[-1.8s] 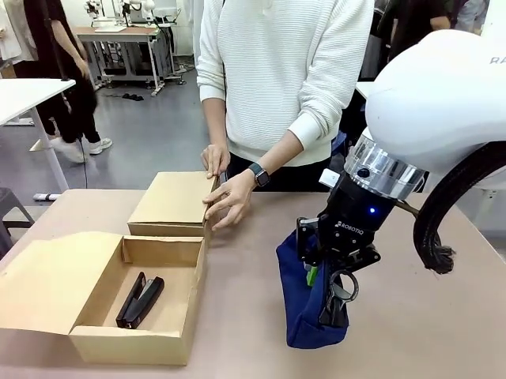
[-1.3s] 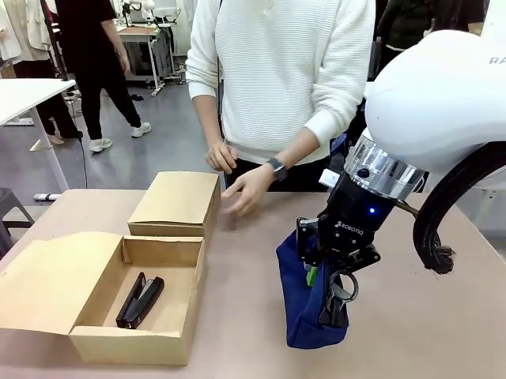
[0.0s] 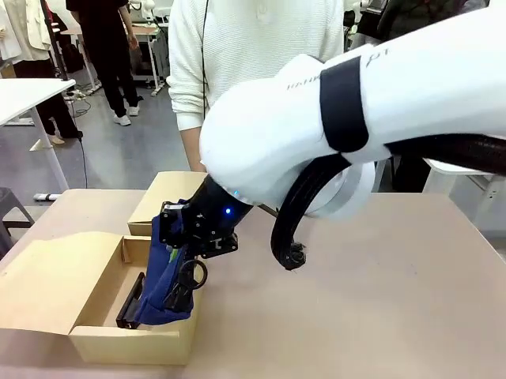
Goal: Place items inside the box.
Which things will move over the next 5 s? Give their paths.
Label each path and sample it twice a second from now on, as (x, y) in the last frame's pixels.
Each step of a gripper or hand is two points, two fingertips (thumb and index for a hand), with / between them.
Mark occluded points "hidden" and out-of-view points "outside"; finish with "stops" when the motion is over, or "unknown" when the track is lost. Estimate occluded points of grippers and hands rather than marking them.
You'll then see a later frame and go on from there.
blue zippered pencil case: (168, 272) (166, 263) (160, 265) (159, 280) (159, 286) (160, 286) (163, 286) stops
hand on the left: (206, 188)/(201, 198) (206, 186)/(201, 196) (207, 184)/(202, 194) outside outside outside outside outside outside outside (246, 193)/(240, 204)
robot's right gripper: (174, 265)/(170, 263) (180, 251)/(177, 250) (170, 256)/(167, 255) (163, 272)/(160, 271) (165, 290)/(162, 289) (166, 289)/(160, 287) (176, 292)/(157, 284) (189, 293)/(149, 278) (185, 283)/(141, 266) (241, 263)/(193, 244) (269, 267)/(223, 242)

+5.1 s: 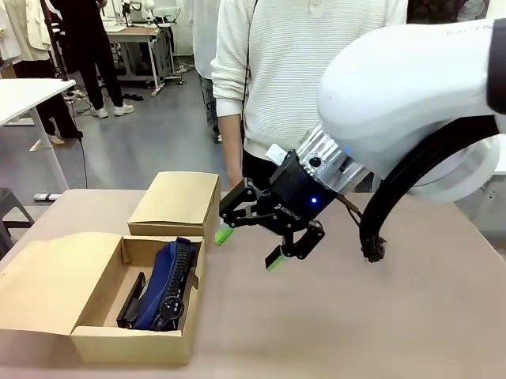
robot's left gripper: outside outside outside outside outside outside outside outside (11, 162)/(9, 143) (5, 177)/(0, 145) (14, 219)/(15, 184)
robot's right gripper: (265, 267)/(219, 243) (280, 249)/(240, 219) (400, 204)/(385, 149) outside outside outside stops

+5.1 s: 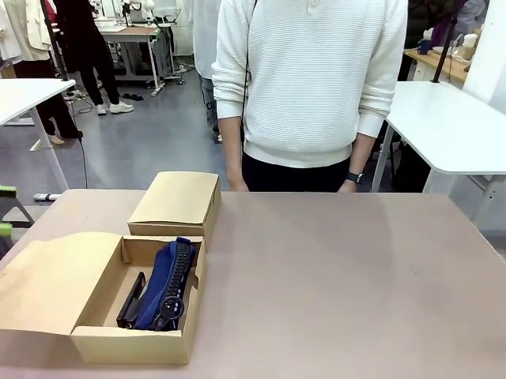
cardboard box with hinged lid: (109, 295) (109, 295) (109, 295) (109, 295) (108, 293) (107, 289) (108, 276) (119, 274) (136, 285) (140, 291) (140, 294)
robot's left gripper: (11, 232)/(16, 197) outside/(2, 209) outside/(14, 250) (16, 321)/(37, 286) (21, 319)/(48, 284) (24, 298)/(51, 264) (30, 277)/(60, 239) (49, 258)/(81, 221) (115, 256)/(134, 222) (164, 263)/(178, 230) (178, 272)/(191, 238)

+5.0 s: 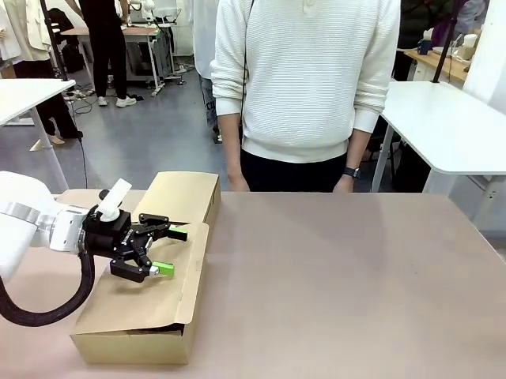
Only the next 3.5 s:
robot's left gripper: (178, 272)/(191, 238) (179, 278)/(192, 243) (180, 281)/(193, 245) (150, 232)/(161, 202) (56, 192)/(73, 179) (17, 201)/(18, 214) (14, 197)/(17, 204) (14, 198)/(16, 205)

